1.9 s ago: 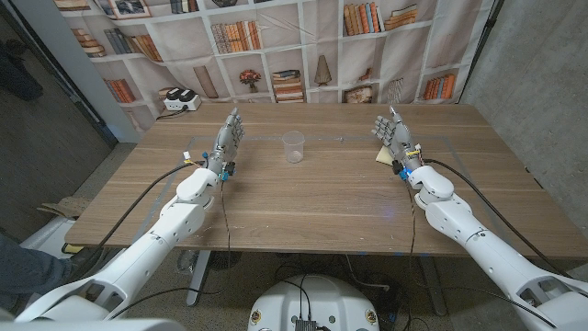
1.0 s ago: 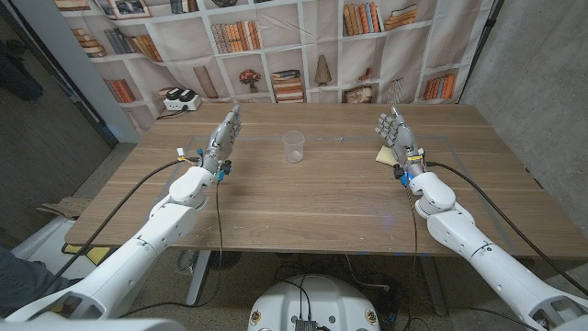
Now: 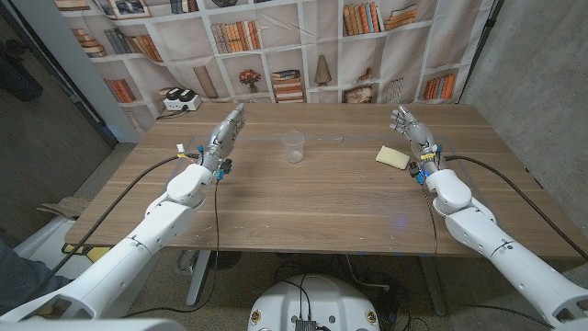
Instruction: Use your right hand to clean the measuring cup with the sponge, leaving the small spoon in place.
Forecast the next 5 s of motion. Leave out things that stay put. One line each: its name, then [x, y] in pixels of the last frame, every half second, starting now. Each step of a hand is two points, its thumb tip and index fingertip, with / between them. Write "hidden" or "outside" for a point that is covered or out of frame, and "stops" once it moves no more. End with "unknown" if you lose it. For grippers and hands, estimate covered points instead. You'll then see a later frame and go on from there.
left robot hand: [243, 104]/[243, 110] [239, 106]/[241, 112] [236, 108]/[238, 114] [235, 109]/[237, 116] [236, 110]/[237, 117] [235, 113]/[236, 118] [234, 114]/[235, 120] [234, 114]/[236, 120] [234, 116]/[236, 122] stops
right robot hand: [401, 106]/[393, 111] [396, 110]/[394, 111] [392, 115]/[395, 111] [388, 120]/[396, 113] [388, 125]/[397, 117] [389, 131]/[399, 120] [389, 136]/[396, 123] [388, 142]/[396, 128] [387, 148]/[395, 135] [388, 153]/[395, 140] [387, 156]/[395, 145]

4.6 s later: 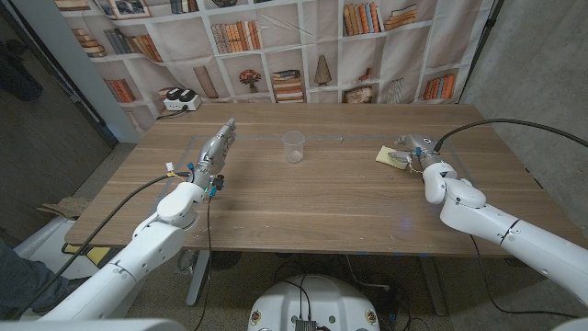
pale yellow sponge: [392, 157] [392, 157] [392, 157] [392, 157] [392, 157] [392, 158] [391, 159] [389, 154] [385, 150] [382, 148] [379, 147]
left robot hand: [232, 119]/[234, 124] [233, 119]/[235, 125] [233, 120]/[235, 125] [234, 118]/[236, 124] [233, 117]/[235, 124] [233, 117]/[235, 123] [233, 117]/[234, 122] [237, 117]/[234, 122] [243, 119]/[237, 119] [250, 120]/[240, 116] [257, 122]/[244, 113]
right robot hand: [388, 154]/[395, 142] [387, 157]/[395, 145] [386, 160]/[394, 149] [386, 161]/[393, 151] [388, 160]/[392, 151] [389, 159]/[393, 150] [388, 158]/[391, 150] [386, 153]/[388, 144] [384, 150]/[385, 140] [381, 148]/[382, 139] [378, 147]/[380, 138]

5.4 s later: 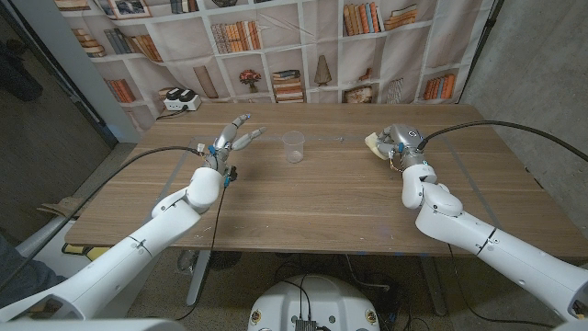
pale yellow sponge: [378, 145] [375, 144] [374, 144] [373, 144] [373, 144] [372, 144] [373, 145] [373, 145] [371, 144] [365, 143] [358, 139]
clear plastic measuring cup: [293, 147] [293, 147] [293, 147] [293, 147] [293, 147] [293, 147] [293, 147] [296, 146] [297, 142] [300, 138] [303, 133]
left robot hand: [265, 129]/[250, 115] [275, 138]/[260, 122] [280, 144]/[268, 126] [286, 151]/[277, 130] [291, 153]/[281, 132] [295, 154]/[285, 134] [298, 154]/[288, 134] [298, 151]/[290, 137] [298, 149]/[292, 135] [302, 145]/[294, 131] [306, 141]/[297, 126]
right robot hand: [378, 145]/[379, 137] [376, 144]/[377, 136] [374, 144]/[376, 136] [373, 143]/[375, 135] [373, 143]/[374, 135] [372, 143]/[374, 135] [373, 144]/[375, 136] [373, 144]/[375, 136] [371, 143]/[373, 135] [366, 142]/[367, 133] [360, 138]/[360, 130]

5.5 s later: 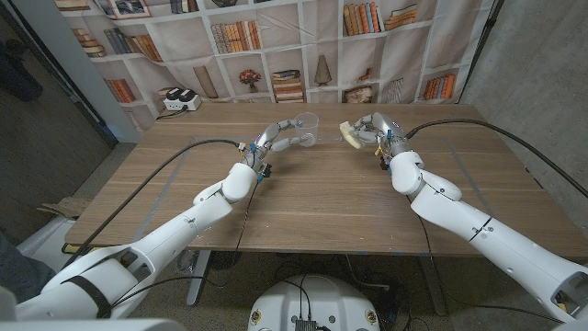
pale yellow sponge: [350, 135] [343, 131] [336, 127] [333, 125] [333, 127] [331, 131] [330, 127] [331, 127] [332, 127] [333, 128] [337, 124]
right robot hand: [355, 133]/[353, 127] [346, 129]/[345, 123] [339, 126]/[338, 120] [336, 124]/[335, 118] [334, 125]/[334, 119] [333, 130]/[333, 122] [332, 126]/[331, 119] [333, 126]/[332, 119] [333, 126]/[333, 119] [335, 127]/[335, 120] [339, 122]/[338, 116]

